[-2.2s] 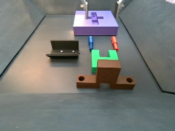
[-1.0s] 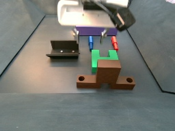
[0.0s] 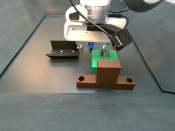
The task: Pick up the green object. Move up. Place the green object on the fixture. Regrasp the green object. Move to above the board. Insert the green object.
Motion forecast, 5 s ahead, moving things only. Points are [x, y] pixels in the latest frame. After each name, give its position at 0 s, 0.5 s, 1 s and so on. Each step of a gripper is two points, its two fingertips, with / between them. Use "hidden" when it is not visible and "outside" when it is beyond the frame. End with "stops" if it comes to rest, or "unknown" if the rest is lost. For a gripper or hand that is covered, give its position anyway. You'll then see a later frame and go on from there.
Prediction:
green U-shaped block: [105, 62] [102, 62] [103, 62] [101, 59] [99, 53] [98, 46] [92, 36] [79, 23] [71, 25] [67, 33] [65, 36]
gripper: [81, 54]/[101, 55] [87, 55]/[96, 55] [88, 55]/[97, 55] [86, 53]/[95, 54] [87, 53]/[96, 53] [88, 42]/[97, 43] [75, 26]/[85, 26] [65, 15]/[74, 16] [57, 13]/[66, 15] [54, 22]/[63, 23] [51, 26]/[60, 27]

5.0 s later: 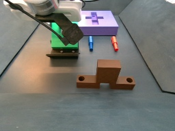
green U-shaped block: [65, 36] [65, 38] [64, 41] [63, 43] stops
gripper: [51, 26]/[60, 27] [49, 29]/[58, 29] [46, 32]/[62, 33] [43, 30]/[63, 32] [40, 27]/[61, 28] [34, 20]/[57, 21] [31, 18]/[55, 17] [34, 15]/[57, 15] [38, 22]/[59, 22] [42, 33]/[62, 33] [43, 39]/[62, 38]

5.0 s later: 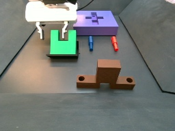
green U-shaped block: [63, 43] [64, 43] [64, 42] [65, 42] [64, 35] hidden hidden hidden hidden hidden hidden
gripper: [43, 39]/[62, 38] [49, 40]/[58, 39] [50, 40]/[59, 39] [52, 40]/[61, 39] [53, 39]/[61, 38] [43, 2]/[54, 2] outside outside outside outside outside

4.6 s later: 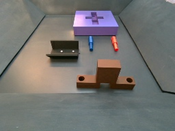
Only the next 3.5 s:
green U-shaped block: hidden hidden hidden [93, 4] [95, 7] [96, 10] [95, 14] [95, 16]
gripper: outside outside outside outside [84, 5]/[91, 5] [85, 6]/[92, 7] [85, 11]/[92, 11] [85, 13]/[91, 14]

